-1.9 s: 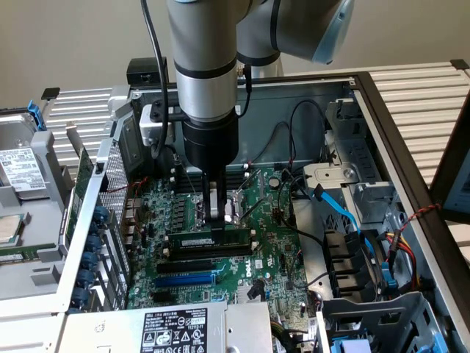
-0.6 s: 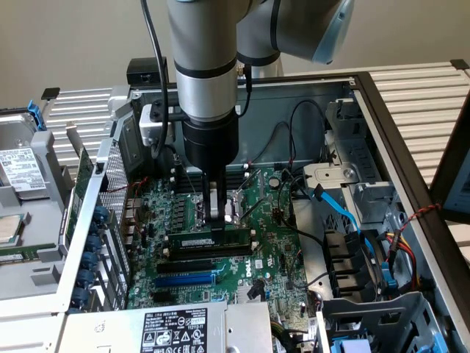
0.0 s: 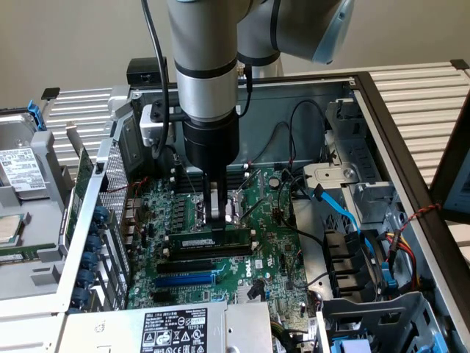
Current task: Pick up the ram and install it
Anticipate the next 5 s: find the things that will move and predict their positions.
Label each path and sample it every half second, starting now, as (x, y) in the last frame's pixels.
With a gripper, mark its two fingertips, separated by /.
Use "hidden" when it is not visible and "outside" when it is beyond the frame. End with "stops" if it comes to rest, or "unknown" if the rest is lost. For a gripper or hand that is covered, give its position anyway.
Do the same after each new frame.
black robot gripper: (219, 243)/(218, 239) (219, 243)/(219, 240) (220, 244)/(219, 240) (220, 244)/(219, 240) (219, 244)/(218, 241) (218, 245)/(218, 241) (217, 245)/(217, 241) (216, 246)/(215, 242) (215, 246)/(214, 242) (212, 245)/(211, 241) (209, 244)/(209, 239)

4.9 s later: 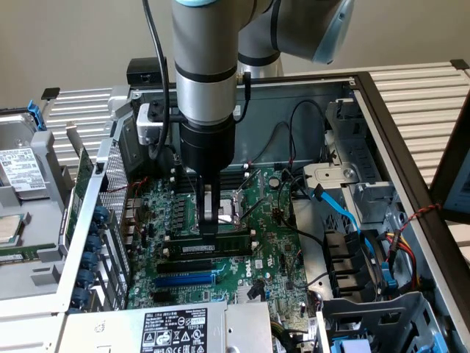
black robot gripper: (209, 244)/(209, 240) (209, 242)/(209, 238) (209, 241)/(209, 237) (209, 241)/(209, 237) (209, 238)/(209, 235) (210, 236)/(210, 232) (214, 234)/(213, 231) (214, 234)/(213, 230) (213, 235)/(212, 231) stops

